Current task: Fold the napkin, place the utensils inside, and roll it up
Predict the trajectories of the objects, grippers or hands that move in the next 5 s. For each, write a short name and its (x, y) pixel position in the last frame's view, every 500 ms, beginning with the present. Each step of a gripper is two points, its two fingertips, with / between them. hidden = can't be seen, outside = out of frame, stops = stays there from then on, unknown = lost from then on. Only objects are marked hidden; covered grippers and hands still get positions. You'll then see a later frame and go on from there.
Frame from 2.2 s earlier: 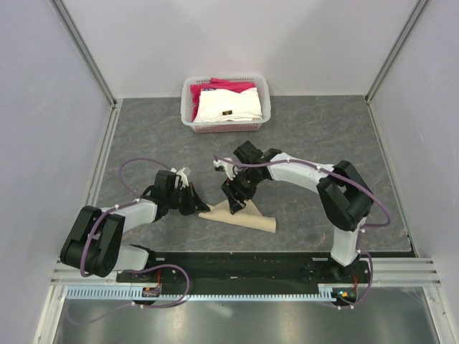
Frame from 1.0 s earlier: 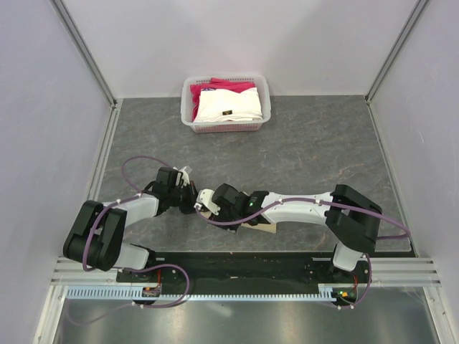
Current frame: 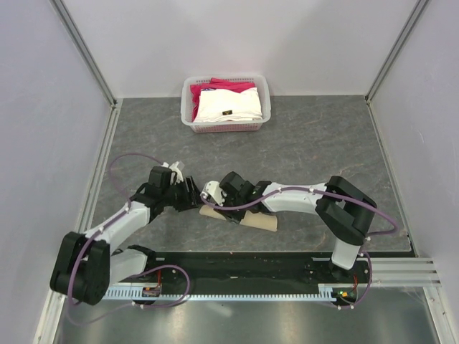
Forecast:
robot's left gripper: (198, 205)/(208, 201) (194, 210)/(205, 207) (198, 213)/(205, 211) (202, 213)/(205, 212) (205, 211)/(207, 210) (205, 211)/(207, 210) (202, 211)/(211, 207) (191, 205)/(203, 200) (194, 208)/(204, 205) (201, 208)/(205, 207) (204, 207)/(204, 207)
robot's right gripper: (228, 219)/(230, 214) (222, 221)/(223, 218) (222, 224)/(223, 223) (221, 224)/(225, 219) (224, 221)/(229, 205) (227, 225)/(230, 209) (228, 220)/(230, 211) (227, 215)/(228, 211) (226, 220)/(227, 219) (226, 220)/(227, 219) (223, 212)/(229, 210)

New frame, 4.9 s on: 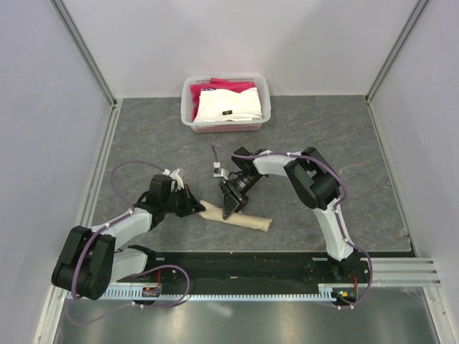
robot's left gripper: (204, 208)/(204, 208) (207, 206)/(207, 206) (208, 207)/(208, 207) (206, 208)/(208, 207) (196, 204)/(206, 201) (199, 207)/(205, 205) (204, 209)/(204, 209) (205, 205)/(205, 205) (206, 204)/(206, 204) (202, 204)/(208, 201) (195, 200)/(205, 197)
robot's right gripper: (224, 217)/(228, 217) (224, 206)/(232, 193) (228, 218)/(235, 201) (229, 219)/(231, 214) (227, 218)/(229, 216) (225, 221)/(226, 220) (223, 217)/(228, 216) (224, 210)/(233, 194) (230, 217)/(236, 197) (232, 213)/(234, 205) (229, 217)/(230, 214)

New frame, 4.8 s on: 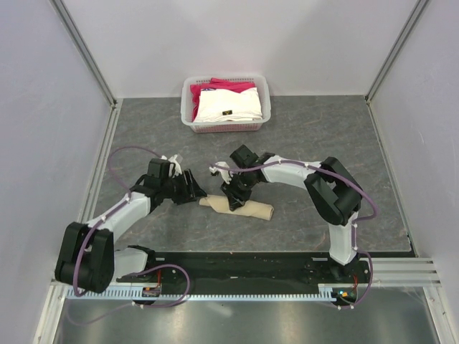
beige napkin roll: (236, 207) (236, 217) (236, 217) (237, 214) (237, 214) (237, 213) (238, 212) (244, 206) (255, 195) (267, 184) (273, 178)
robot's left gripper: (196, 198)/(206, 195) (196, 200)/(205, 197) (202, 205)/(208, 203) (207, 203)/(207, 203) (208, 202)/(208, 202) (209, 201)/(209, 201) (210, 198)/(210, 198) (212, 193)/(212, 193) (205, 182)/(215, 177) (184, 162)/(199, 154) (174, 163)/(191, 157)
robot's right gripper: (231, 210)/(233, 206) (230, 220)/(231, 218) (230, 219)/(231, 218) (228, 216)/(235, 208) (226, 215)/(234, 198) (227, 221)/(234, 203) (231, 218)/(237, 203) (232, 213)/(237, 202) (234, 206)/(240, 200) (257, 183)/(266, 180) (265, 175)/(276, 174)

